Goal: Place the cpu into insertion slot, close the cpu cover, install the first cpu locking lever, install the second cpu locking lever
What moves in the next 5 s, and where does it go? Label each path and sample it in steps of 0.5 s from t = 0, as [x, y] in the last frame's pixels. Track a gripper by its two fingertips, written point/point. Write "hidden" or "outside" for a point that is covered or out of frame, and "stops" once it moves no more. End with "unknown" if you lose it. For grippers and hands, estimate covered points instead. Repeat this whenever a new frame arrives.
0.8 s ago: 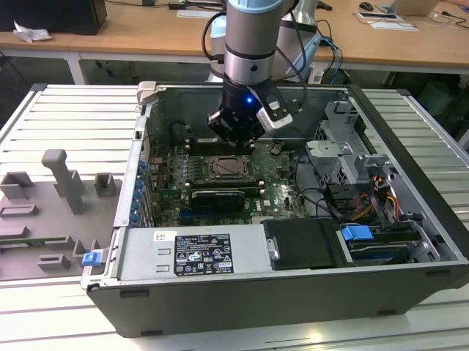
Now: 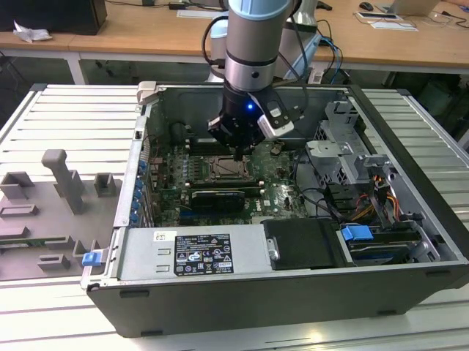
gripper: [239, 159]/[238, 159] [239, 165]/[239, 165] [237, 168]/[237, 168] [234, 171]/[234, 171] [226, 173]/[226, 173] [224, 175]/[223, 175] [220, 177]/[220, 177] [218, 178]/[217, 178] [217, 179]/[216, 179] stops

